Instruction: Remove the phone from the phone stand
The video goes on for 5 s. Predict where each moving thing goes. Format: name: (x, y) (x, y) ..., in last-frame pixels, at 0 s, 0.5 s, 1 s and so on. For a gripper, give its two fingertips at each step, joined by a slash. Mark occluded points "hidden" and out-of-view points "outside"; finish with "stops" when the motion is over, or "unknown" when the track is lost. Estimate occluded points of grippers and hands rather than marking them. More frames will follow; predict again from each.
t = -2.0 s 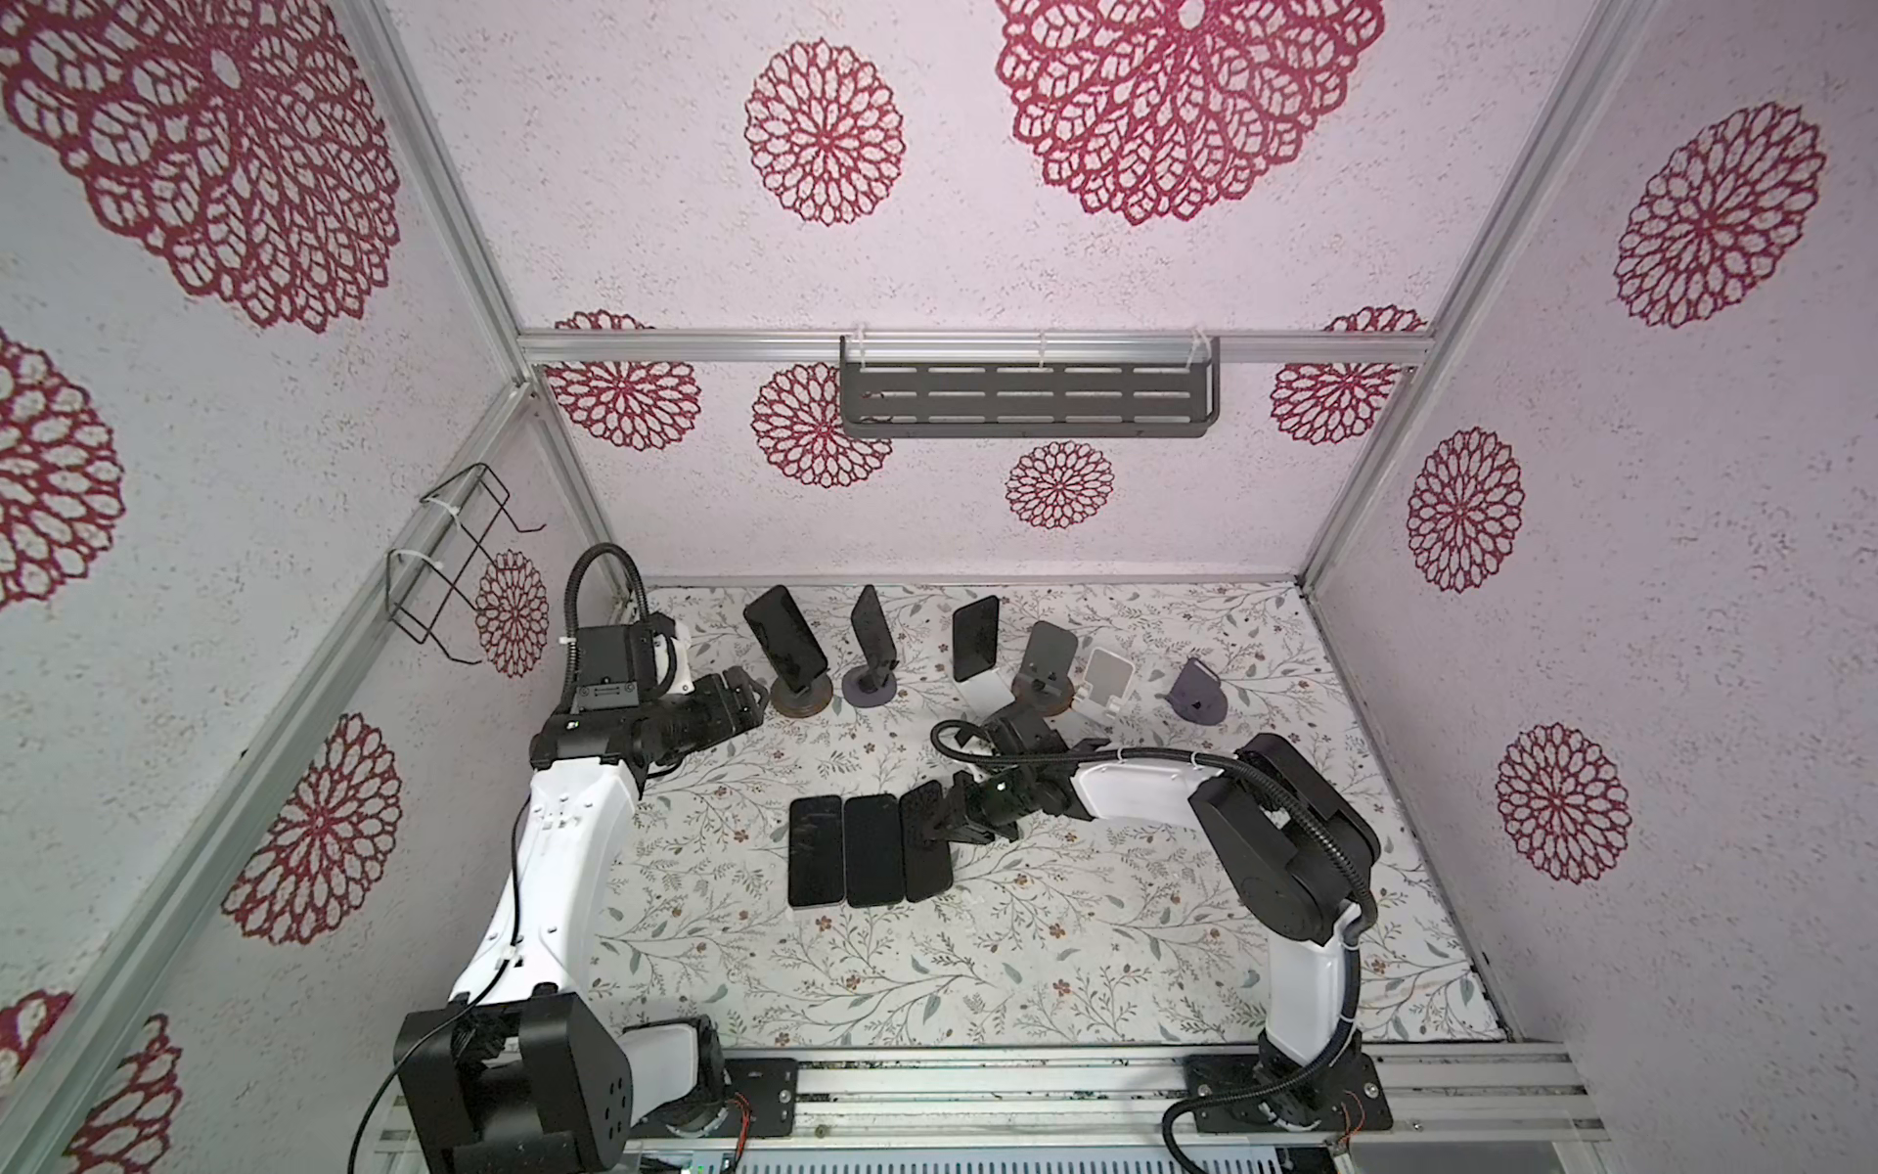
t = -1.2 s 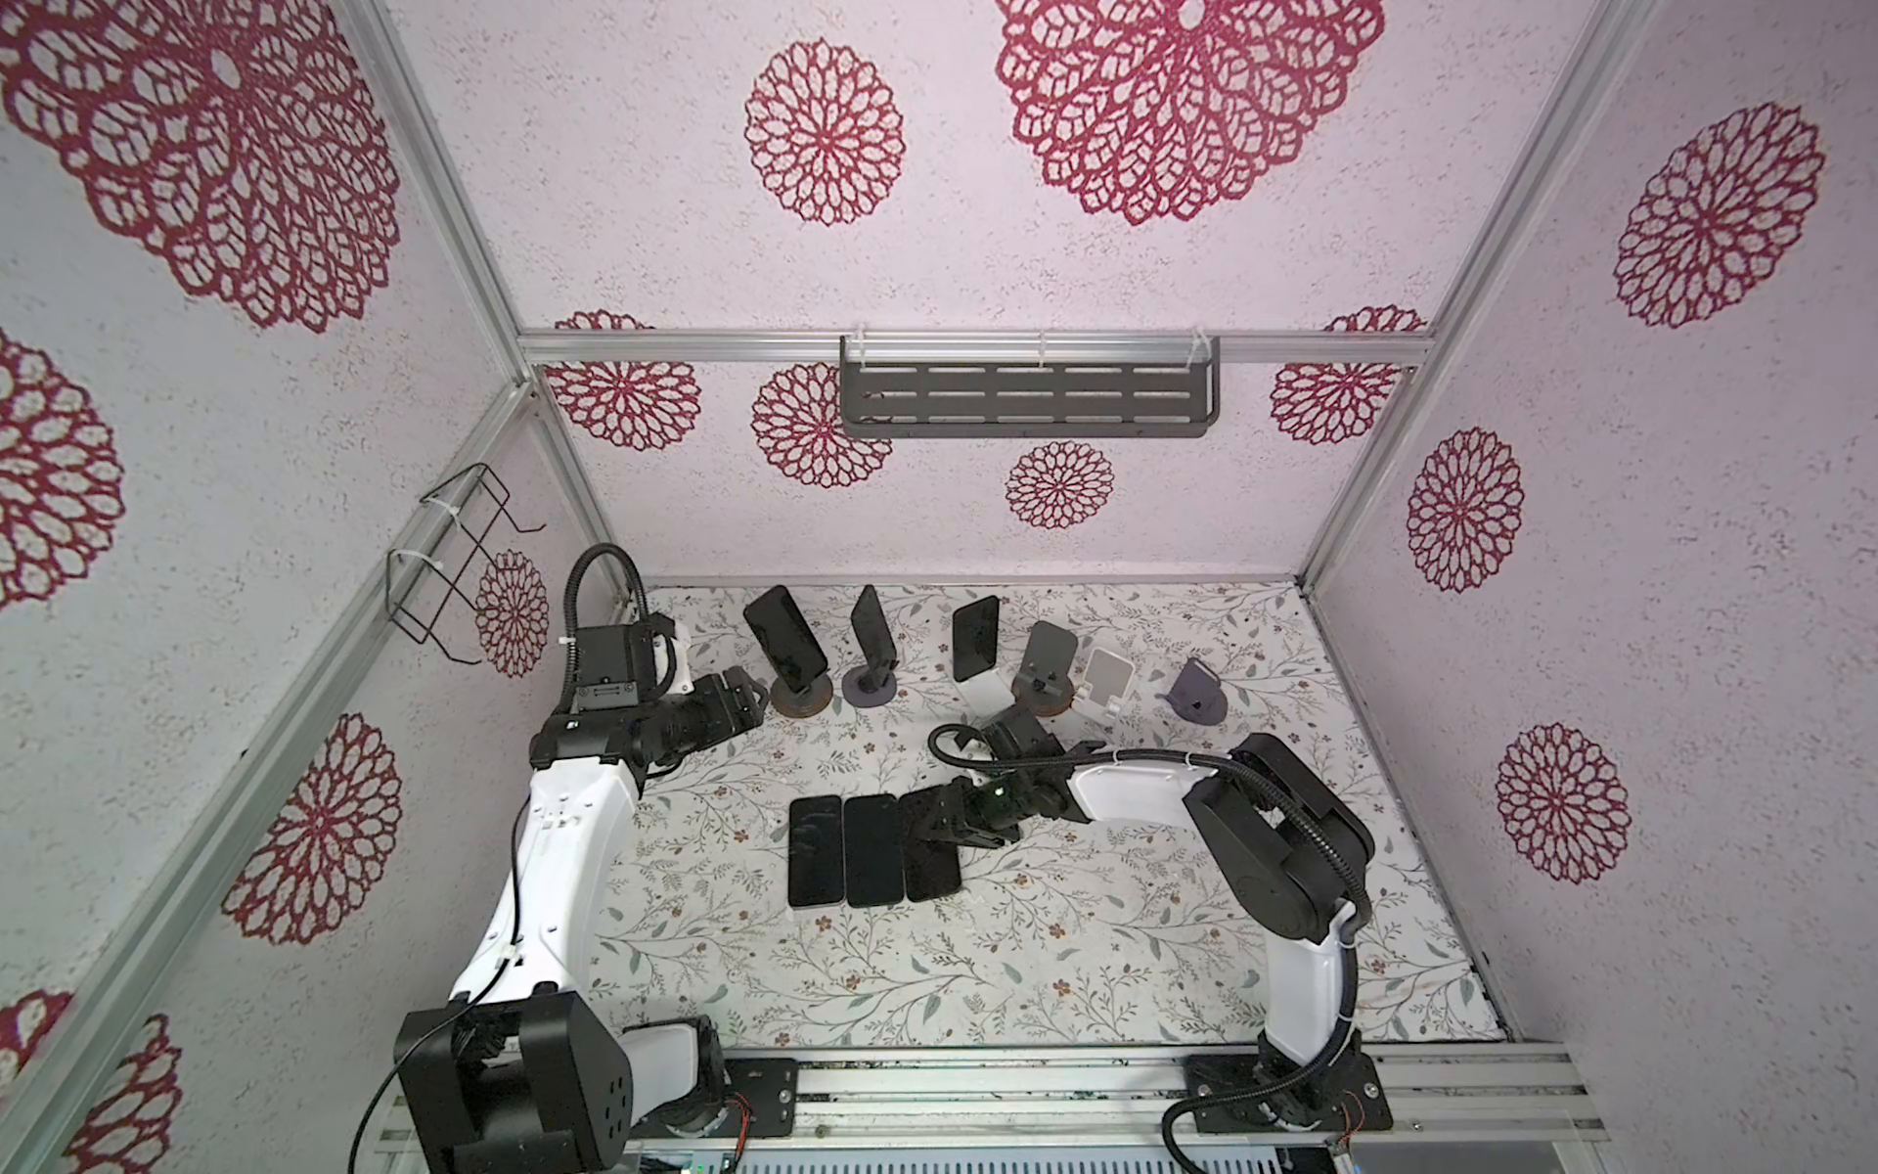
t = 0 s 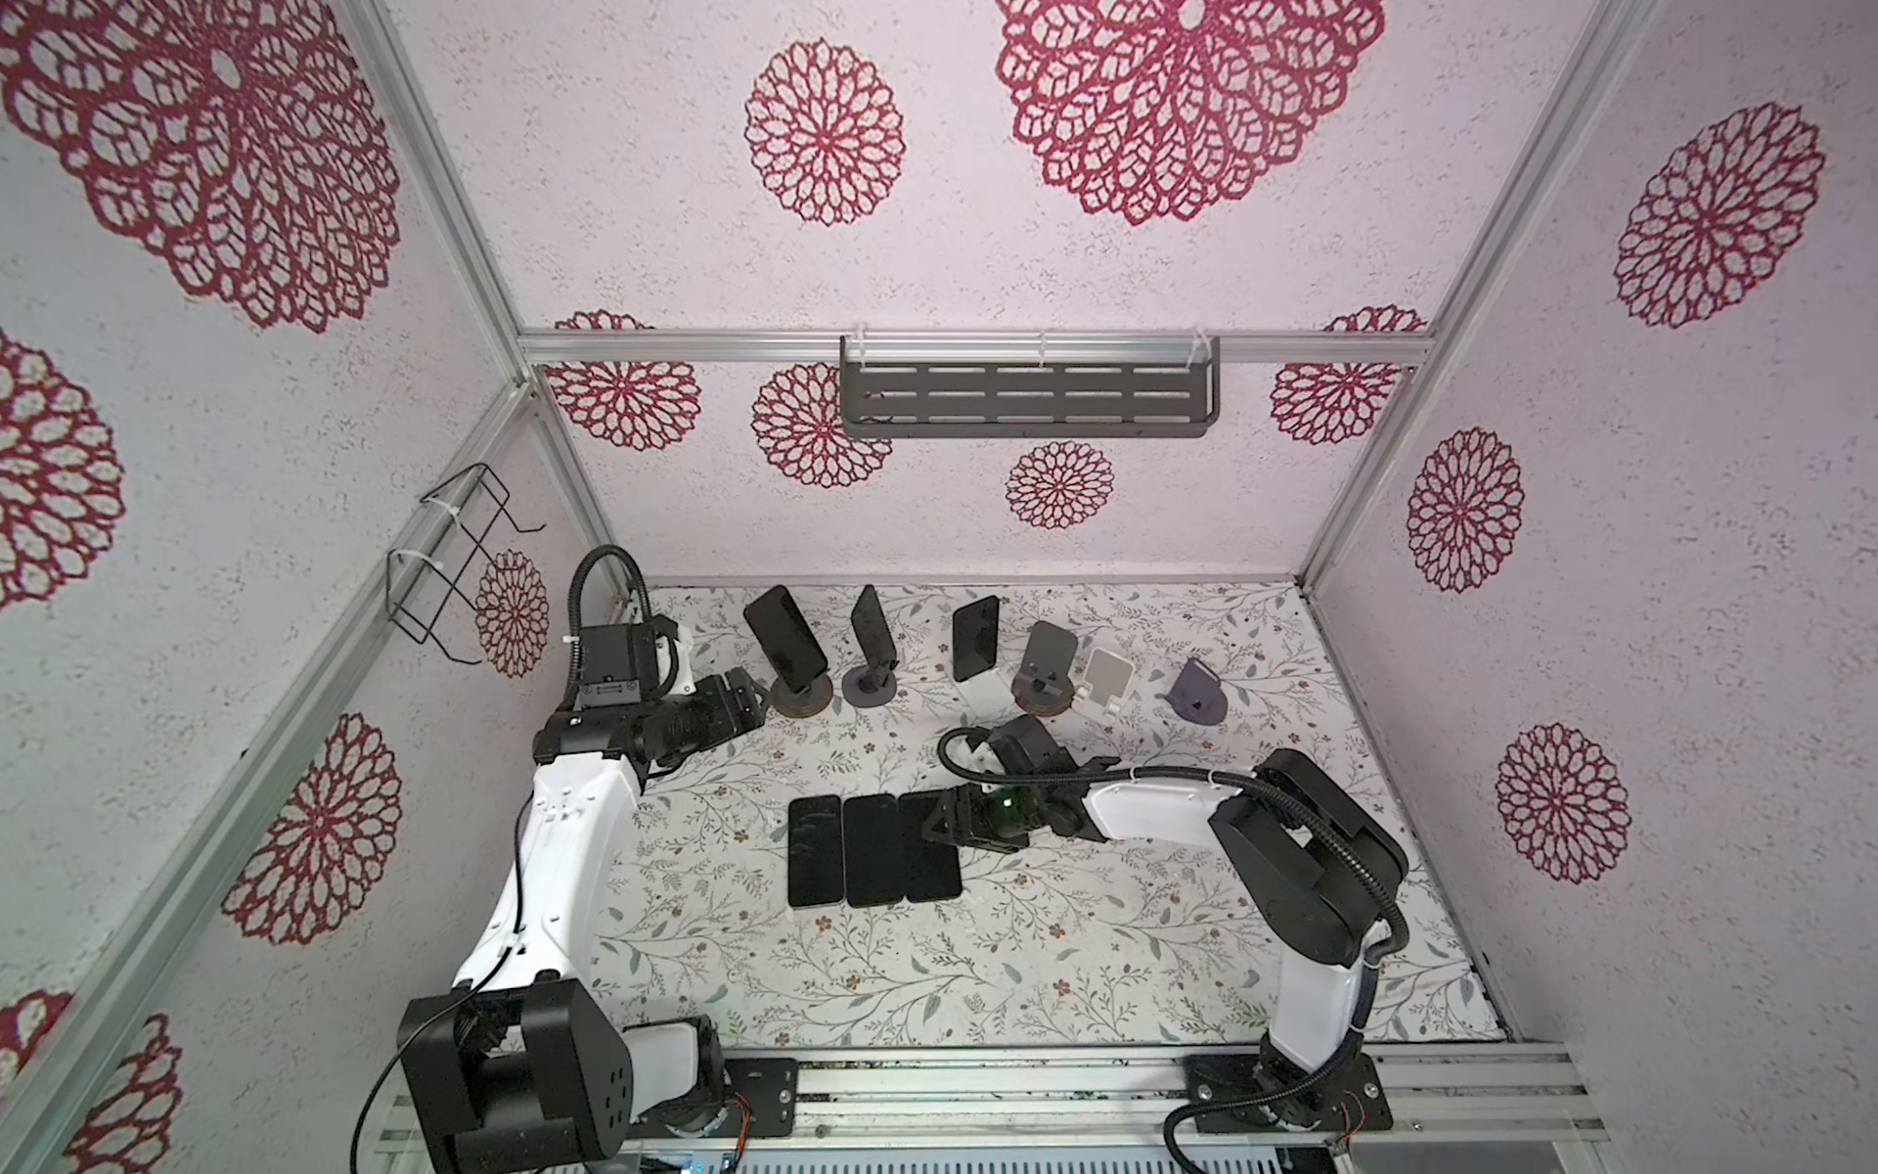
black phone: (784, 637) (784, 637) (784, 637) (784, 637) (784, 637) (788, 632) (779, 609) (833, 657) (910, 731) (957, 781) (959, 784)
robot's left gripper: (711, 724)/(767, 697) (707, 723)/(765, 698) (711, 644)/(762, 621) (737, 625)/(779, 611) (752, 618)/(778, 607) (765, 613)/(770, 611) (752, 591)/(757, 589) (760, 586)/(765, 584) (916, 748)/(921, 746) (938, 751)/(942, 749) (938, 752)/(942, 749)
robot's right gripper: (924, 833)/(958, 839) (960, 812)/(1007, 811) (992, 818)/(1029, 809) (1015, 847)/(1049, 832) (1032, 855)/(1065, 837) (1039, 860)/(1072, 841) (1041, 857)/(1076, 838) (1037, 835)/(1077, 820) (999, 807)/(1054, 784) (938, 805)/(999, 780) (935, 804)/(982, 786)

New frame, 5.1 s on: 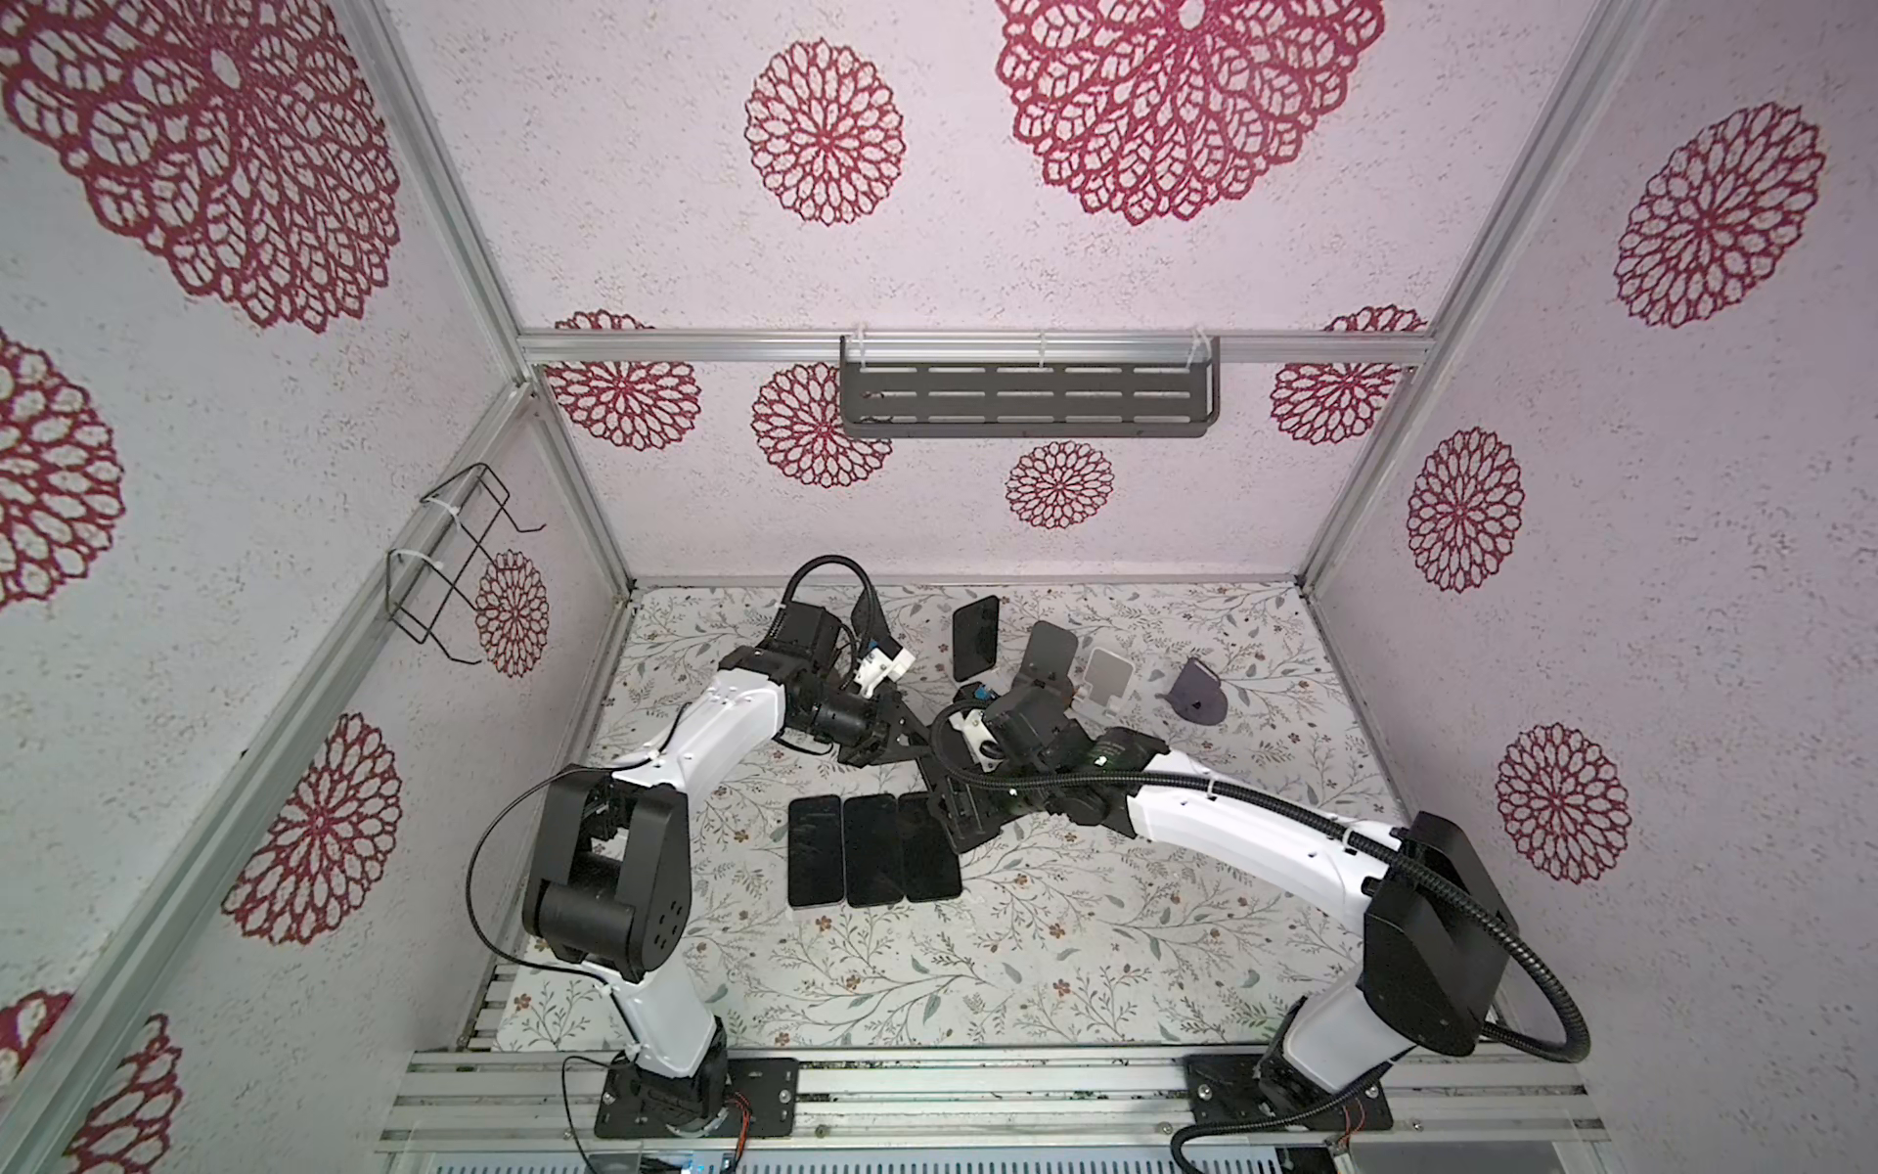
black phone: (959, 784) (971, 790) (1008, 808) (1002, 821) (989, 832) stops
robot's left gripper: (937, 752)/(941, 749) (932, 754)/(946, 746) (898, 735)/(919, 723) (837, 702)/(864, 694) (825, 698)/(853, 689) stops
robot's right gripper: (934, 804)/(982, 786) (950, 807)/(999, 793) (993, 817)/(1046, 815) (975, 830)/(1029, 829) (964, 846)/(1018, 842) (963, 852)/(1017, 847) (958, 849)/(1016, 844) (1013, 821)/(1063, 821) (1017, 841)/(1068, 840) (1017, 841)/(1074, 838) (1027, 818)/(1097, 812)

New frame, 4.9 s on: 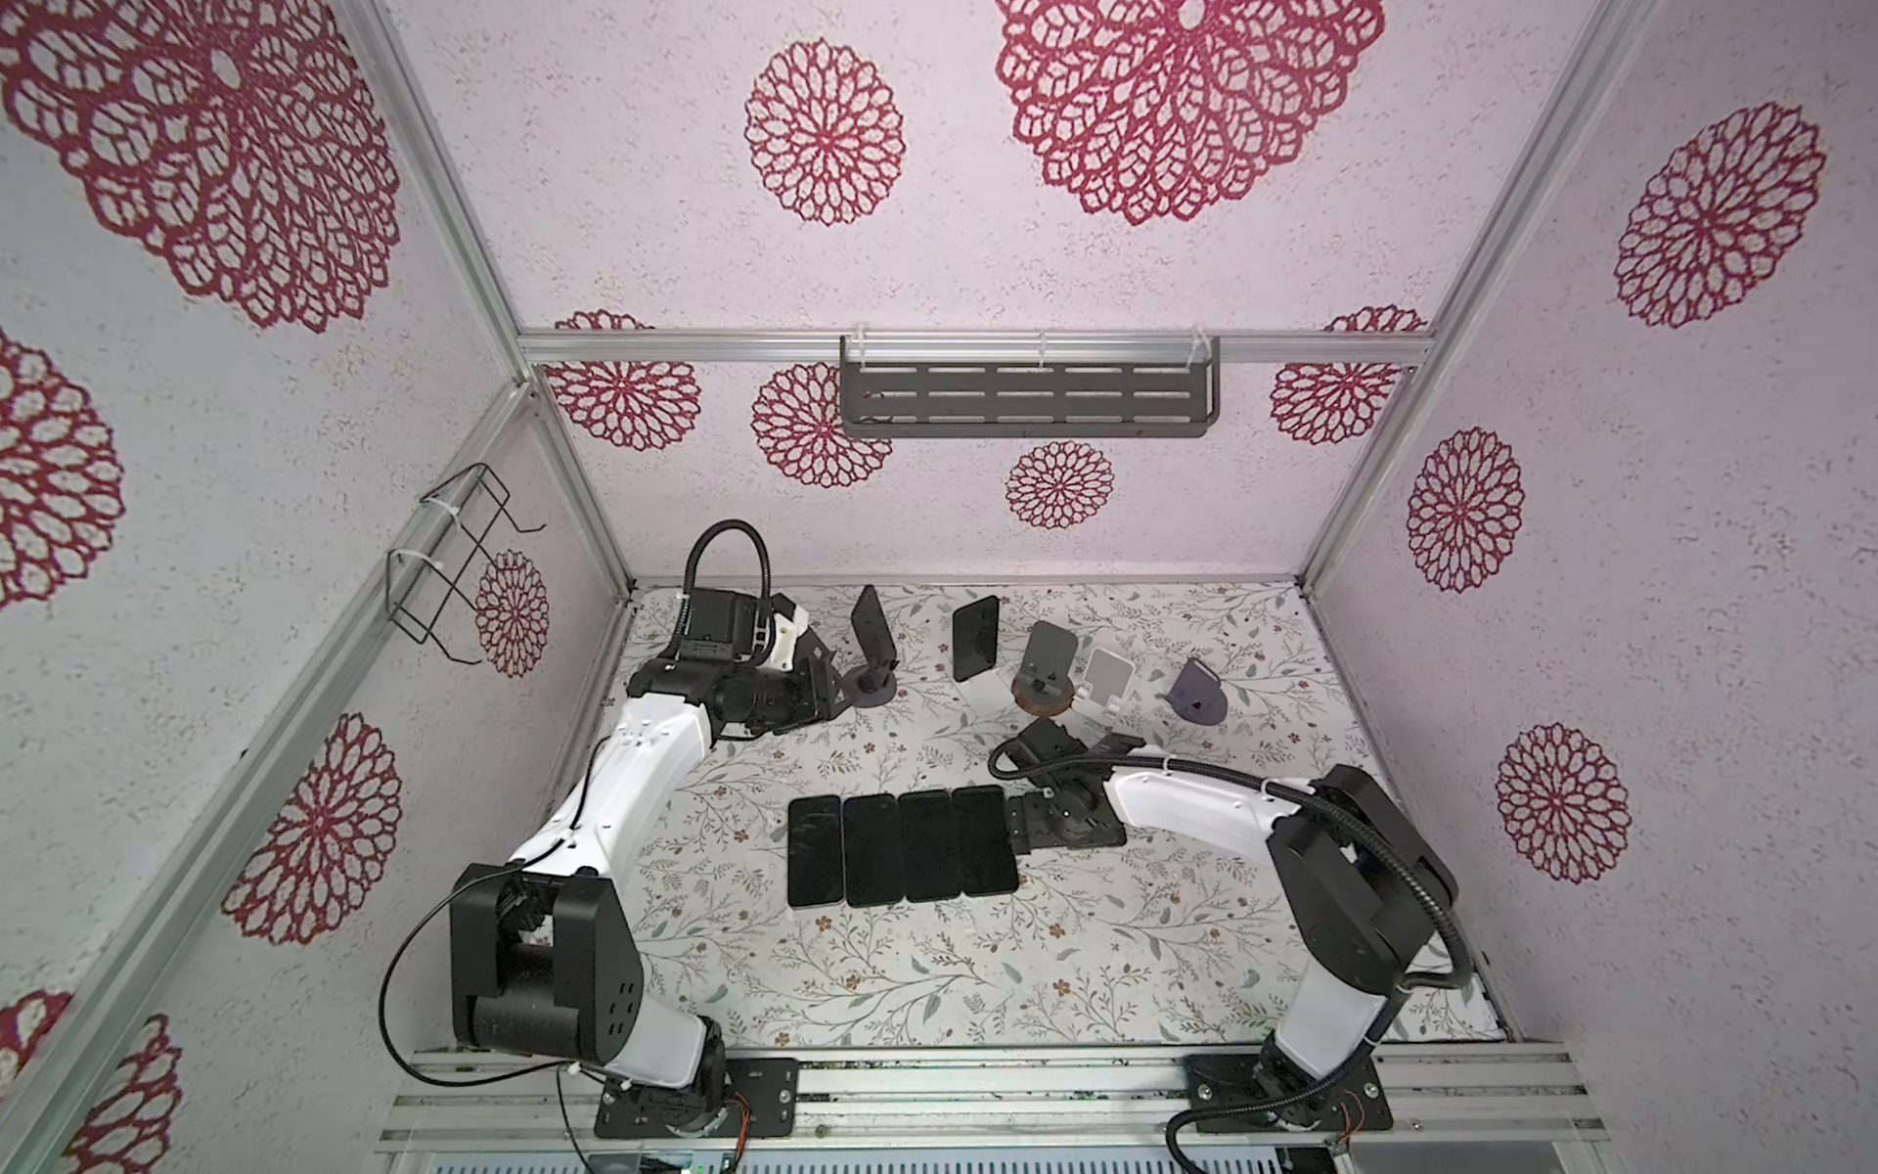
black phone: (872, 631) (872, 631) (872, 631) (872, 631) (874, 631) (874, 627) (874, 620) (883, 638) (938, 760) (966, 776) (980, 778)
robot's left gripper: (827, 705)/(856, 696) (791, 671)/(831, 662) (793, 595)/(850, 589) (840, 614)/(879, 613) (850, 615)/(862, 615) (857, 613)/(865, 613) (862, 605)/(870, 605) (864, 612)/(872, 612) (915, 738)/(921, 737) (944, 739)/(948, 737) (955, 747)/(960, 745)
robot's right gripper: (1024, 835)/(1091, 830) (1055, 802)/(1127, 792) (1082, 853)/(1148, 845) (1094, 862)/(1156, 858) (1100, 871)/(1162, 867) (1101, 875)/(1164, 871) (1101, 874)/(1168, 869) (1088, 847)/(1159, 839) (1037, 790)/(1103, 768) (962, 813)/(1022, 773) (957, 803)/(1006, 768)

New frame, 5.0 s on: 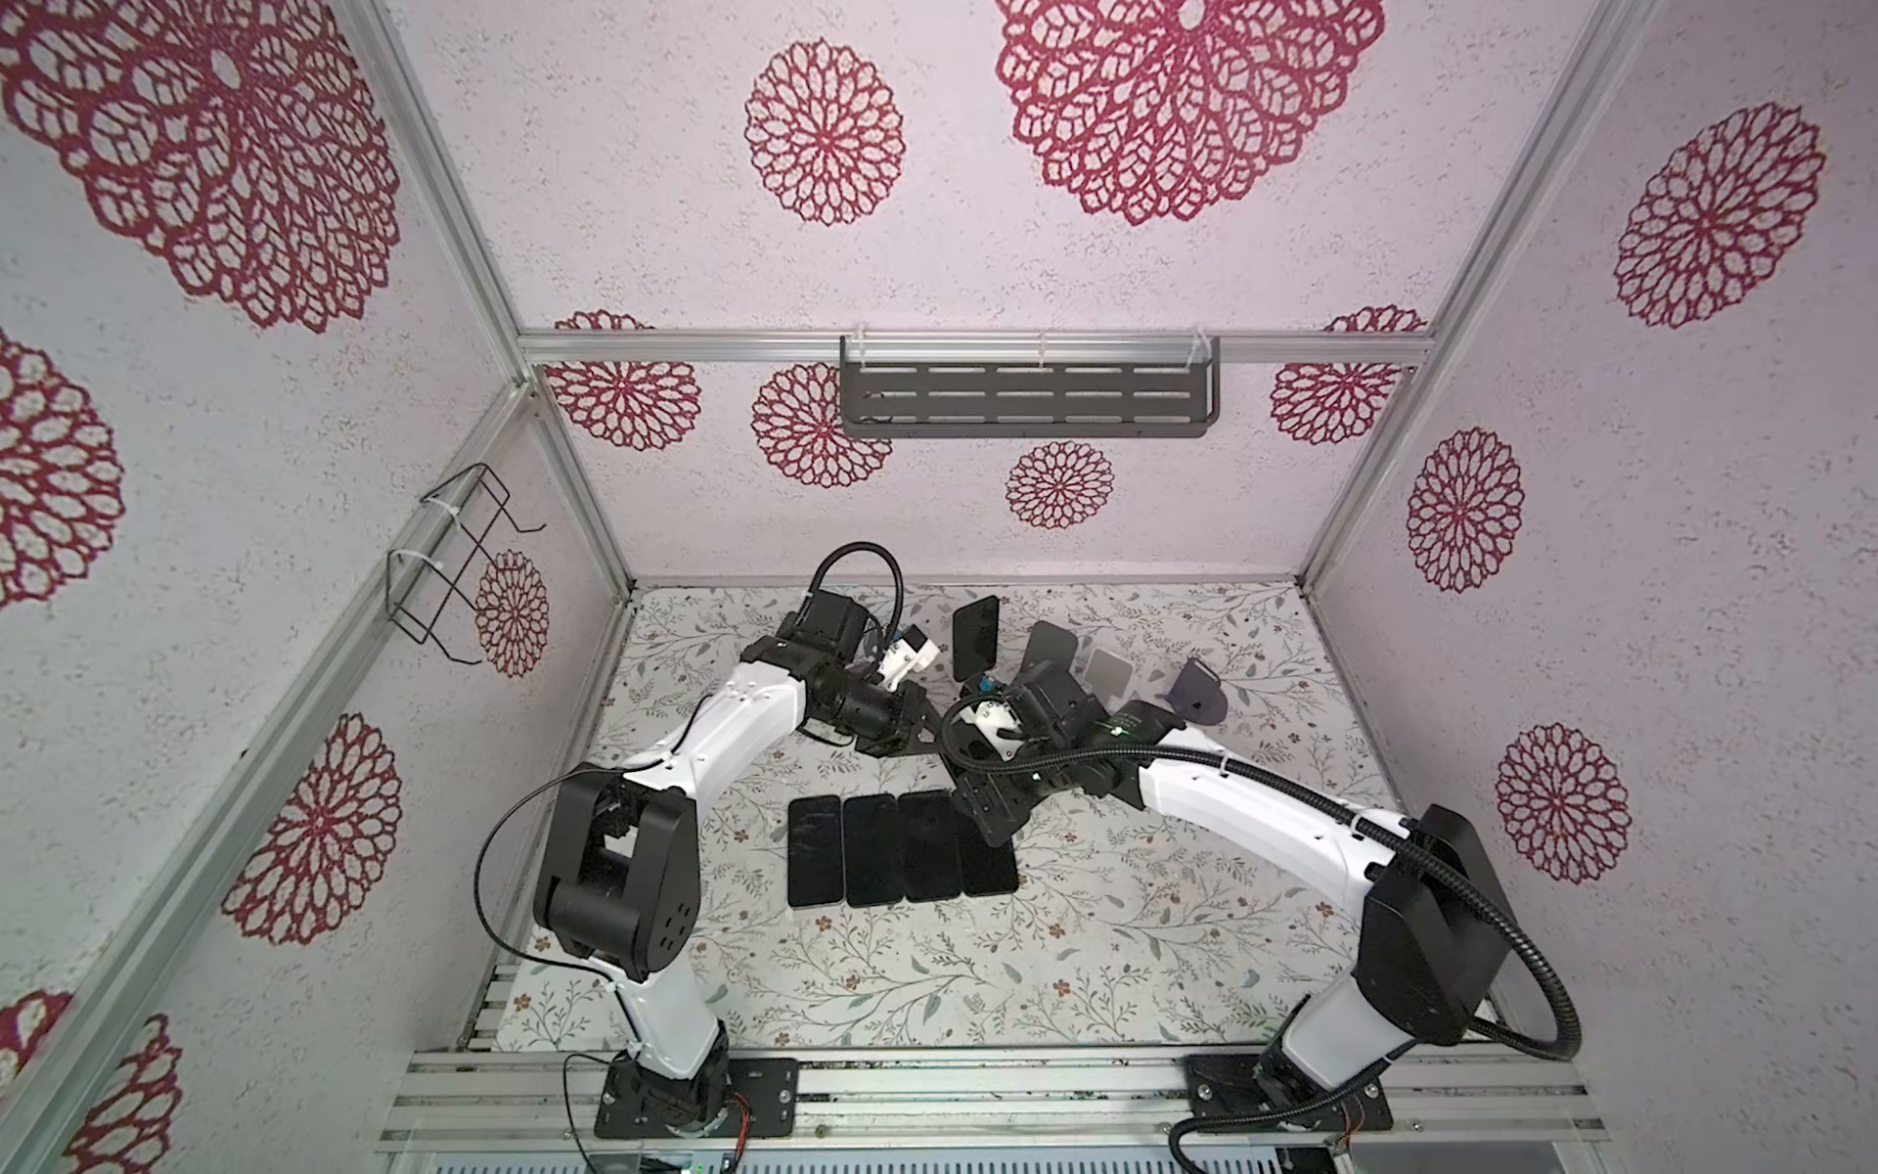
black phone: (980, 778) (982, 780) (1003, 789) (1054, 809) (1052, 824) (1047, 834) stops
robot's left gripper: (955, 746)/(959, 745) (957, 748)/(961, 747) (954, 748)/(969, 744) (935, 735)/(954, 728) (897, 706)/(922, 702) (896, 705)/(921, 701) (902, 704)/(926, 700) (902, 704)/(926, 700) (902, 704)/(926, 700) (903, 707)/(927, 704) (890, 673)/(921, 680)
robot's right gripper: (957, 803)/(1007, 768) (961, 799)/(1002, 770) (967, 795)/(1011, 771) (1031, 819)/(1082, 809) (1025, 832)/(1078, 828) (1022, 837)/(1074, 833) (1014, 842)/(1068, 838) (1010, 841)/(1068, 836) (1011, 827)/(1070, 821) (1007, 801)/(1077, 785) (1054, 803)/(1129, 787)

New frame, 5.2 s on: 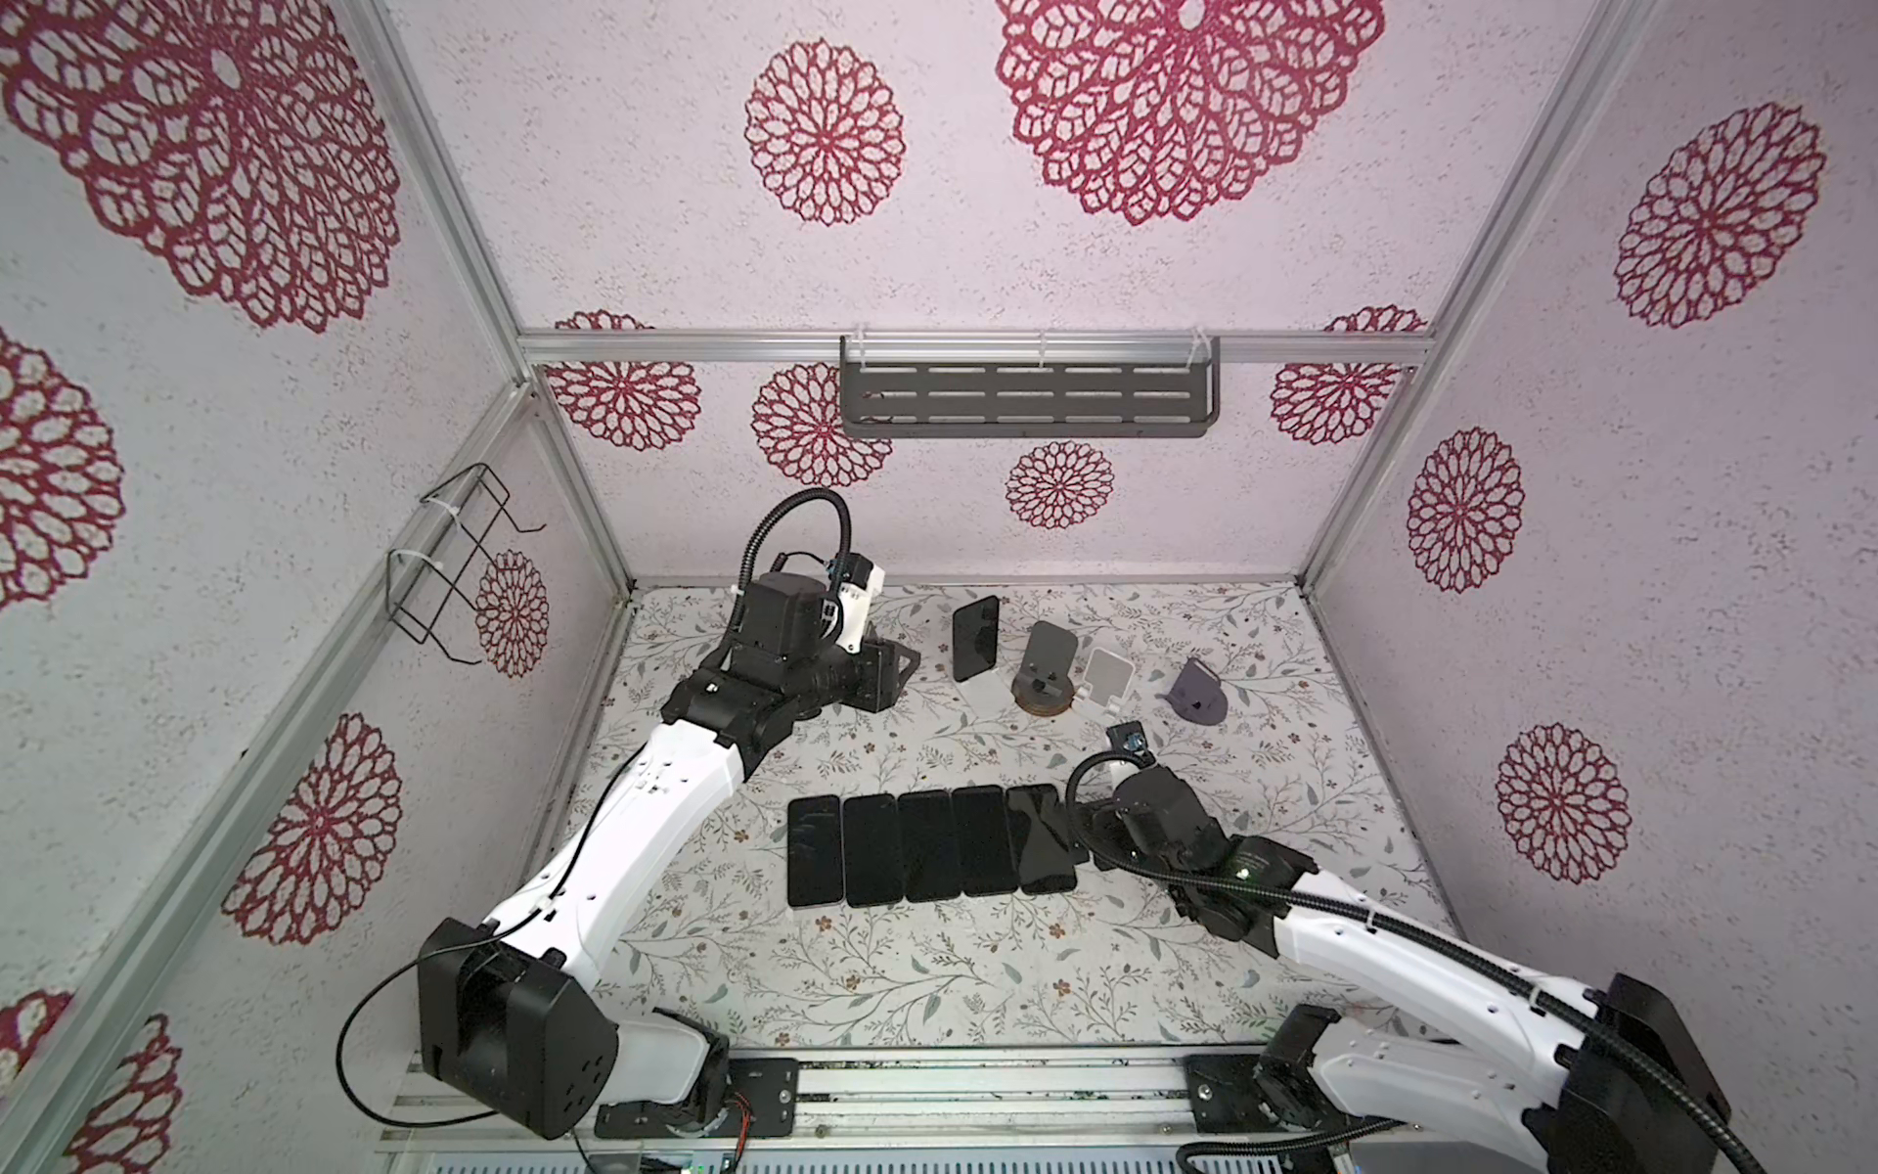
black phone: (974, 637) (974, 637) (974, 637) (974, 637) (974, 636) (974, 631) (974, 638) (969, 671) (969, 711) (981, 765) (992, 787)
robot's left gripper: (885, 651)/(919, 659) (917, 554)/(962, 567) (939, 580)/(982, 595) (952, 601)/(986, 615) (961, 610)/(981, 618) (966, 612)/(972, 614) (965, 614)/(971, 617) (953, 594)/(960, 596) (930, 694)/(935, 693) (950, 733)/(954, 731) (962, 745)/(966, 742)
robot's right gripper: (1064, 808)/(1138, 791) (1071, 846)/(1135, 831) (1080, 866)/(1139, 856) (1093, 879)/(1153, 873) (1093, 882)/(1153, 876) (1095, 884)/(1157, 878) (1097, 883)/(1158, 877) (1096, 878)/(1156, 870) (1082, 858)/(1139, 837) (1008, 822)/(1063, 795) (976, 815)/(1038, 782)

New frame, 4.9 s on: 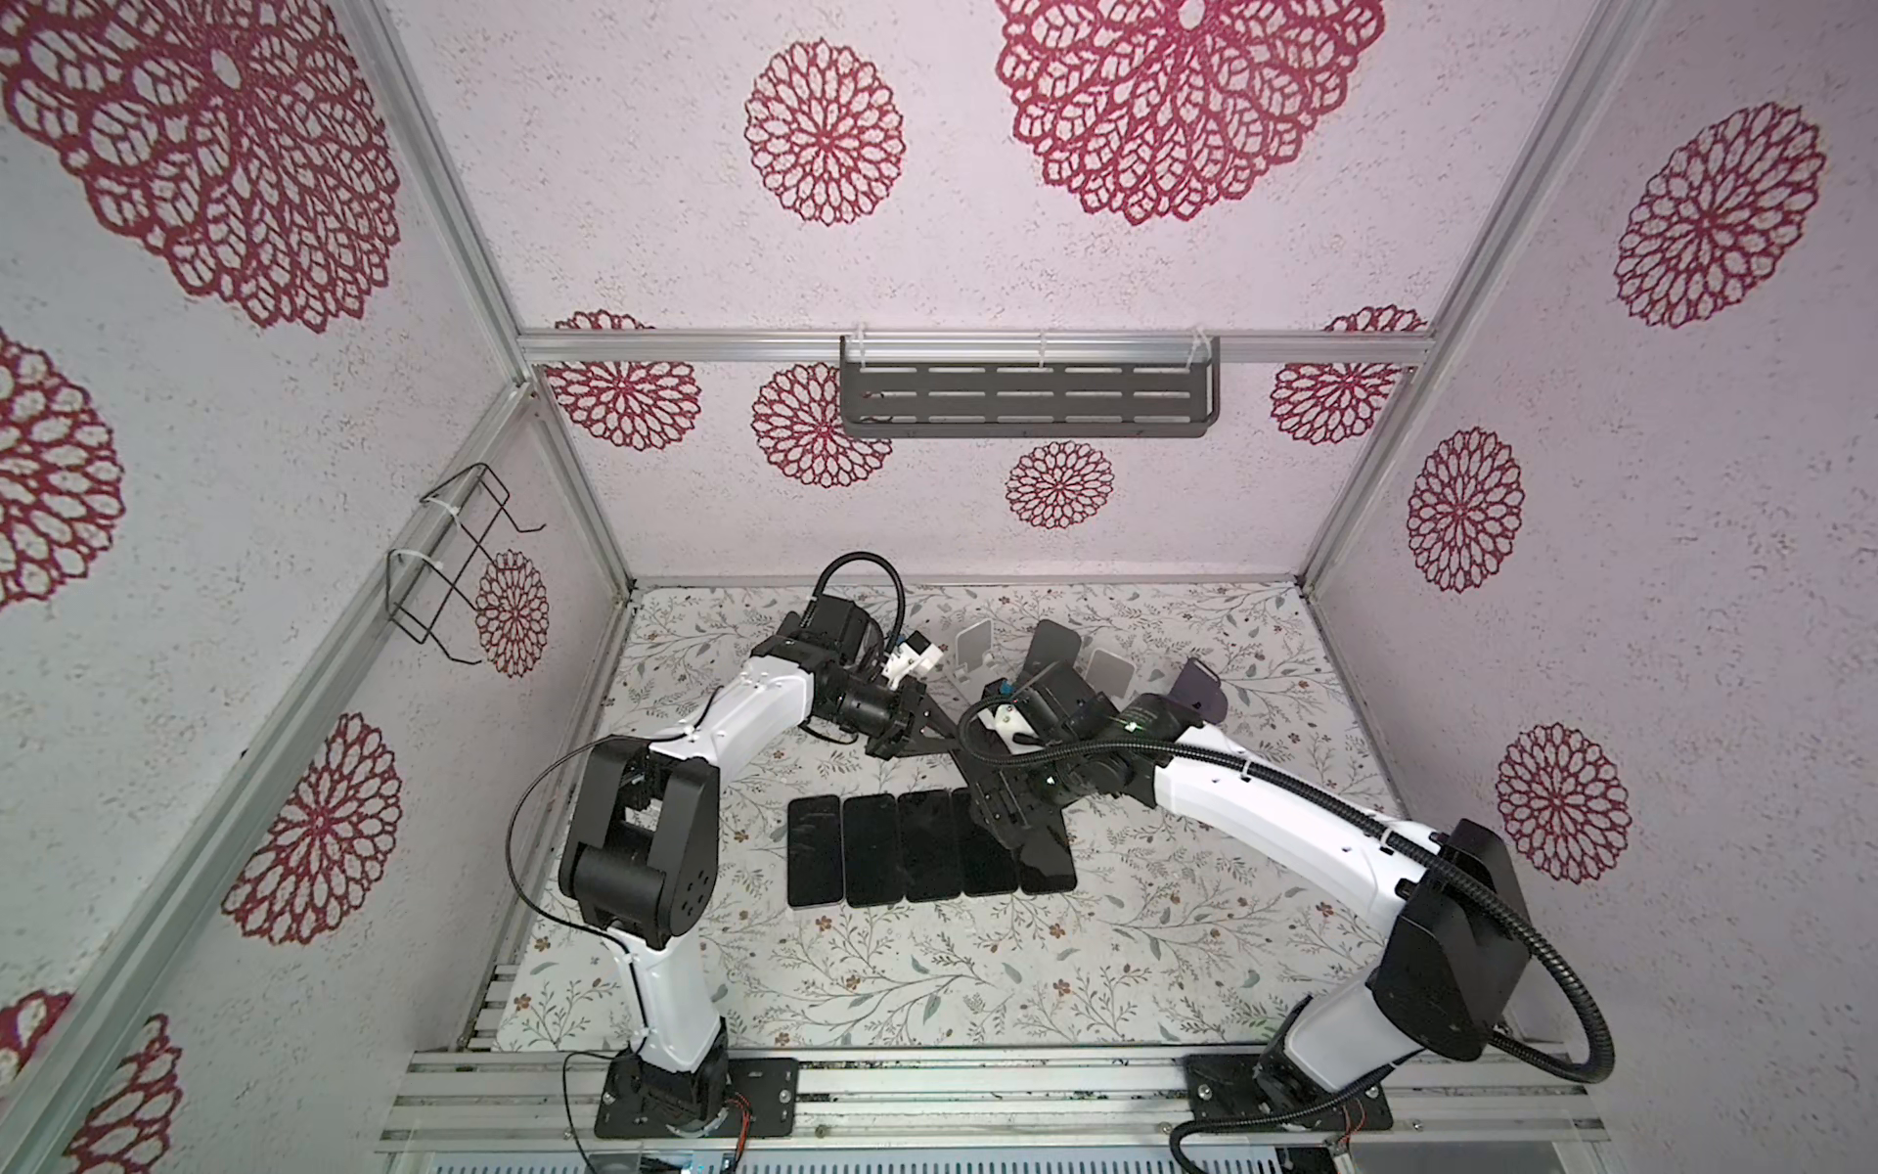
black phone: (992, 787) (995, 787) (1000, 787) (1028, 793) (1111, 818) (1105, 830) stops
robot's left gripper: (962, 745)/(966, 742) (963, 750)/(967, 747) (964, 749)/(968, 746) (960, 750)/(975, 738) (935, 739)/(958, 725) (899, 714)/(932, 705) stops
robot's right gripper: (976, 814)/(1039, 781) (975, 815)/(1030, 784) (978, 812)/(1024, 787) (1003, 803)/(1051, 782) (1086, 841)/(1140, 831) (1082, 855)/(1135, 846) (1077, 855)/(1129, 848) (1074, 854)/(1131, 847) (1109, 823)/(1163, 821) (1159, 863)/(1192, 864) (1139, 859)/(1171, 860)

